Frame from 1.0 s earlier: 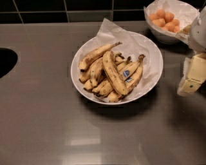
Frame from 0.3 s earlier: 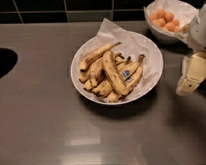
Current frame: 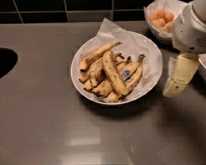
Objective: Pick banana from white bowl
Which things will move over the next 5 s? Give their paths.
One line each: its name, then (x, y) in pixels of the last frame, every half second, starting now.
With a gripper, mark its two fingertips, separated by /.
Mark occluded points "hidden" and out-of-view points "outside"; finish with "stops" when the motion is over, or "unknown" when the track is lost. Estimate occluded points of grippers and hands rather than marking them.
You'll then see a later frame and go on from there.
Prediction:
robot gripper: (168, 95)/(161, 34) (150, 101)/(143, 37) (145, 101)/(137, 37) (132, 97)/(133, 39) (123, 92)/(135, 40) (121, 92)/(134, 40) (115, 90)/(131, 41) (110, 88)/(129, 43) (109, 87)/(132, 47) (107, 85)/(129, 51) (105, 82)/(126, 54)

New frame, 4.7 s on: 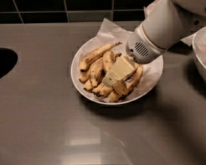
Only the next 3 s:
spotted yellow banana: (113, 73) (113, 73) (113, 73) (113, 73) (112, 73) (113, 69) (117, 63)
robot gripper: (106, 84)/(128, 52) (105, 81)/(125, 55) (104, 78)/(122, 57) (103, 77)/(119, 61) (103, 78)/(117, 64) (106, 77)/(117, 65) (111, 72)/(121, 59)

